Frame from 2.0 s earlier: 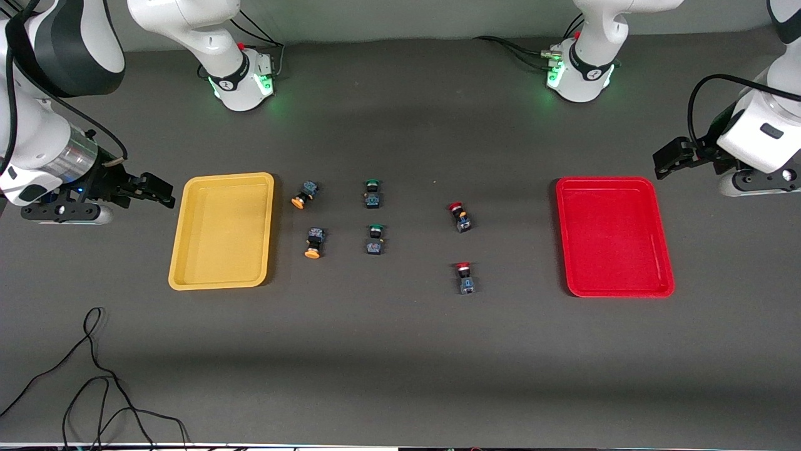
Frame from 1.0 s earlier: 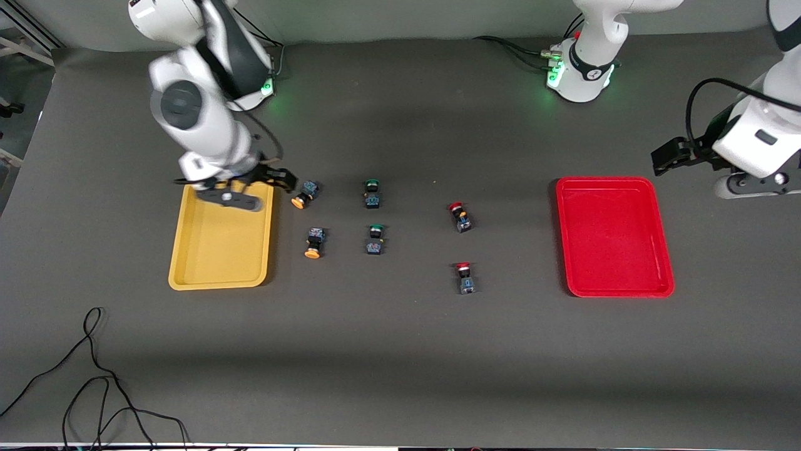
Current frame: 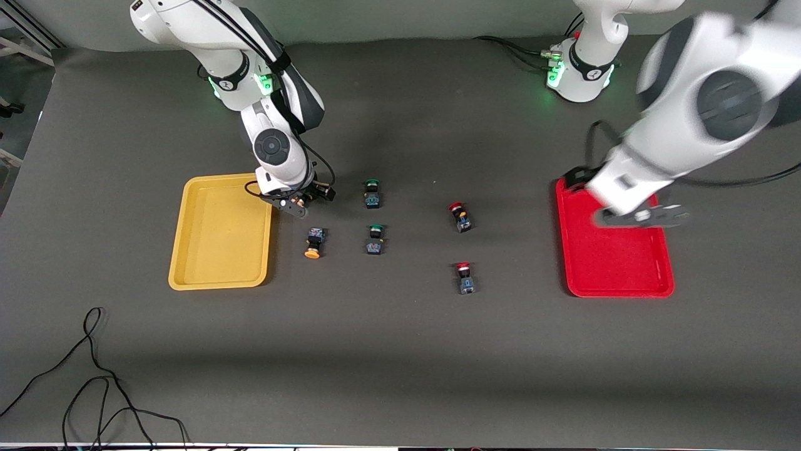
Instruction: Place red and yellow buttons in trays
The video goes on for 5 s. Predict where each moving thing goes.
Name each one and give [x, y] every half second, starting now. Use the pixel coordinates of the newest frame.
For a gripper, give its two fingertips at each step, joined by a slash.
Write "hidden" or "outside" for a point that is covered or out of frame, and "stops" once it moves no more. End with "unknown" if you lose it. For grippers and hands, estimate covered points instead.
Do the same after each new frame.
yellow push button: [304, 195] [306, 197] [304, 197] [306, 197] [299, 201] [273, 205] [250, 209] hidden hidden [237, 208] [237, 208]
red push button: [459, 217] [459, 217] [459, 217] [459, 217] [475, 204] [521, 184] [576, 194] [594, 201] [591, 208] stops
robot's left gripper: [576, 189]/[624, 187] [483, 217]/[522, 213] [457, 233]/[488, 227] [449, 229]/[471, 223] [462, 220]/[473, 217] [533, 188]/[547, 184] [594, 198]/[607, 196] [583, 214]/[594, 213] [590, 213]/[617, 210] [576, 183]/[621, 176] [494, 227]/[534, 217]
robot's right gripper: [299, 185]/[325, 197] [304, 190]/[320, 197] [297, 188]/[323, 200] [298, 189]/[323, 201] [307, 194]/[316, 199] [251, 204]/[261, 209] [231, 204]/[241, 208] [216, 204]/[245, 214] [258, 228]/[288, 243] [290, 244]/[317, 259] [309, 242]/[332, 254]

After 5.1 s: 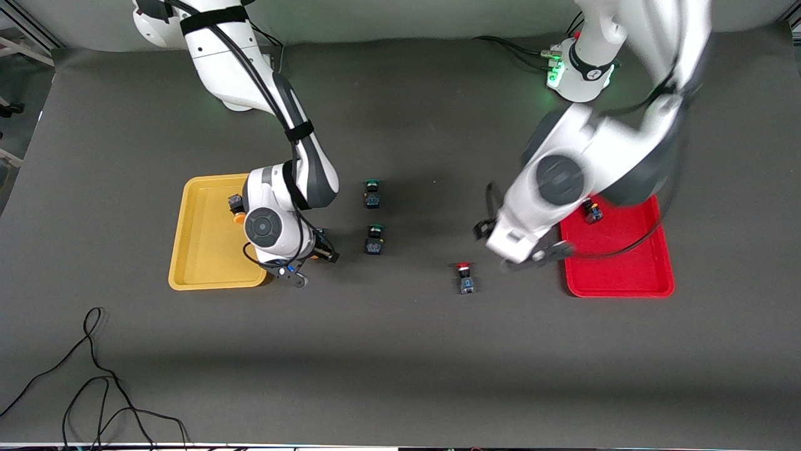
yellow push button: [314, 243] [314, 243] [314, 242] [314, 241] [235, 243] stops
red push button: [466, 277] hidden hidden [464, 279] hidden [657, 184] [650, 219] [628, 242] [622, 248] stops
robot's left gripper: [485, 236]/[524, 226] [453, 277]/[485, 267] [450, 285]/[478, 278] [458, 289]/[469, 286] [512, 230]/[528, 228] [641, 190]/[658, 191] [643, 224]/[656, 226] [616, 245]/[627, 248] [620, 239]/[644, 244] [648, 197]/[696, 206] [674, 179]/[727, 183]
robot's right gripper: [307, 243]/[330, 255] [306, 247]/[325, 257] [306, 249]/[321, 256] [306, 248]/[318, 254] [227, 253]/[240, 257] [220, 249]/[241, 255] [194, 251]/[225, 258] [137, 219]/[173, 219] [114, 199]/[156, 194] [98, 174]/[142, 170] [109, 161]/[155, 157]

